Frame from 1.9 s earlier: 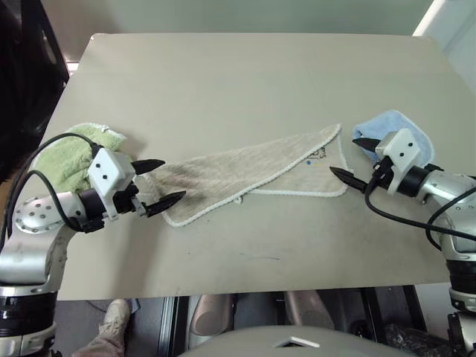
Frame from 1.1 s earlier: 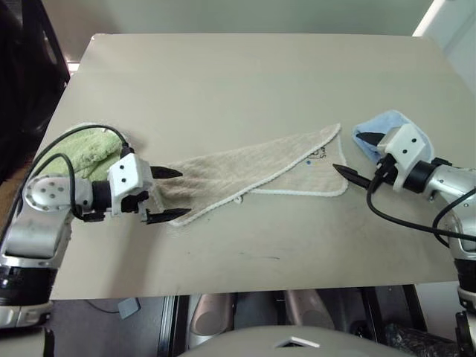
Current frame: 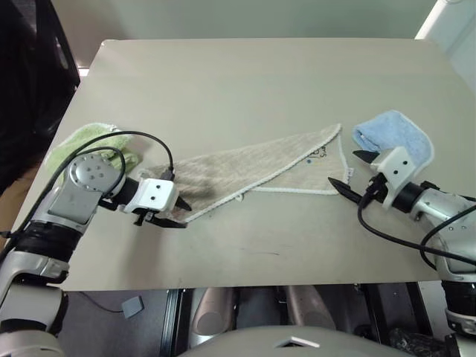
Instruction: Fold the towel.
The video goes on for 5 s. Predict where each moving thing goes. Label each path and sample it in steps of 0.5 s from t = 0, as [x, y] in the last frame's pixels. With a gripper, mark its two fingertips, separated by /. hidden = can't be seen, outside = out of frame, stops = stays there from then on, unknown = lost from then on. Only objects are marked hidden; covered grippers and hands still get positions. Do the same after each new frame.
beige towel: [249, 174] [249, 173] [249, 171] [249, 171] [249, 171] [255, 135] [262, 105] [262, 134] [259, 146] [256, 158] [258, 159]
left gripper: [192, 210]/[187, 226] [184, 212]/[184, 217] [176, 206]/[175, 212] [175, 208]/[174, 214] [175, 210]/[175, 216] [153, 106]/[155, 111] [137, 77]/[141, 82] [137, 124]/[142, 129] [150, 129]/[154, 134] [163, 134]/[166, 138] [159, 129]/[173, 153]
right gripper: [353, 152]/[328, 177] [360, 137]/[333, 164] [353, 116]/[334, 149] [335, 111]/[328, 143] [327, 126]/[328, 137] [358, 91]/[358, 97] [389, 88]/[387, 93] [375, 149]/[372, 154] [364, 148]/[361, 153] [353, 148]/[350, 153] [359, 136]/[351, 156]

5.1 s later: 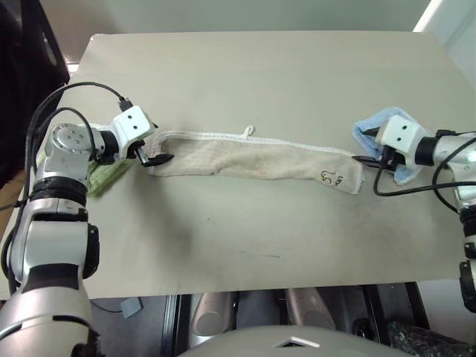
beige towel: [258, 159] [258, 159] [258, 159] [264, 160] [271, 161] [278, 161] [253, 159] stops
left gripper: [158, 127]/[174, 156] [138, 77]/[163, 108] [203, 121]/[211, 157] [222, 136]/[226, 173] [230, 142]/[234, 179] [235, 145]/[239, 182] [237, 143]/[243, 180] [235, 144]/[243, 180] stops
right gripper: [361, 133]/[352, 157] [385, 147]/[365, 170] [325, 193]/[332, 204] [341, 182]/[349, 197] [356, 178]/[360, 189] [362, 166]/[363, 175] [293, 146]/[294, 151] [307, 146]/[297, 158] [334, 136]/[310, 155] [333, 135]/[316, 147] [304, 128]/[297, 135]

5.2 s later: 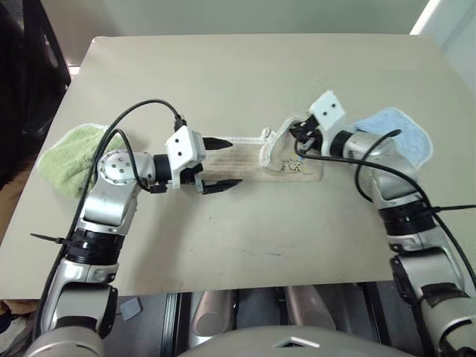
beige towel: [251, 157] [251, 157] [251, 157] [252, 157] [253, 157] [252, 157] [248, 158] [244, 159] [248, 158] [266, 152] [275, 156]
left gripper: [234, 144]/[242, 180] [208, 151]/[228, 172] [179, 165]/[206, 165] [166, 185]/[178, 161] [183, 173]/[195, 146] [198, 183]/[207, 156] [187, 180]/[193, 154] [174, 171]/[178, 151] [185, 153]/[184, 149] [239, 133]/[242, 135] [282, 146]/[294, 155]
right gripper: [292, 125]/[289, 130] [300, 121]/[295, 126] [312, 111]/[307, 117] [308, 114]/[303, 119] [314, 117]/[309, 122] [314, 133]/[309, 139] [316, 134]/[311, 139] [316, 134]/[311, 140] [322, 134]/[317, 140] [338, 126]/[333, 131] [362, 127]/[356, 130]

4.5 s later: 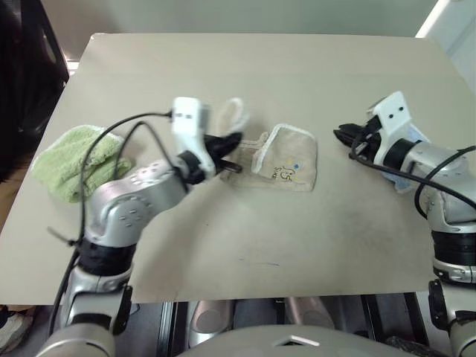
beige towel: [266, 152] [275, 156] [279, 157] [277, 158] [276, 160] [274, 158] [273, 158] [271, 158] [285, 144] [333, 119] [405, 127]
left gripper: [239, 133]/[242, 135] [282, 146]/[294, 155] [294, 141]/[311, 154] [267, 125]/[283, 136] [267, 154]/[270, 157] [236, 120]/[239, 124] [234, 127]/[237, 131] [233, 134]/[235, 138] [233, 138]/[235, 142] [237, 139]/[239, 143] [247, 143]/[249, 146]
right gripper: [338, 126]/[333, 131] [362, 127]/[356, 130] [363, 126]/[359, 128] [328, 131]/[324, 134] [289, 159]/[286, 162] [322, 140]/[313, 144] [308, 146]/[304, 151] [295, 152]/[295, 157] [301, 140]/[304, 146] [350, 115]/[352, 120] [420, 139]/[423, 150]

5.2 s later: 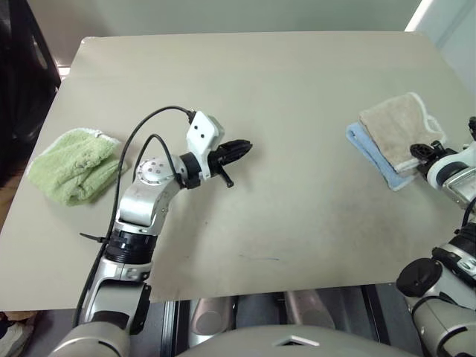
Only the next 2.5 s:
left gripper: [250, 142]/[252, 146] [251, 144]/[253, 147] [251, 144]/[253, 147] [241, 149]/[243, 152] [232, 153]/[234, 156] [219, 159]/[222, 162]
right gripper: [411, 147]/[418, 167] [420, 126]/[431, 155] [420, 126]/[431, 155] [387, 130]/[383, 154] [353, 134]/[334, 154] [324, 143]/[297, 161]

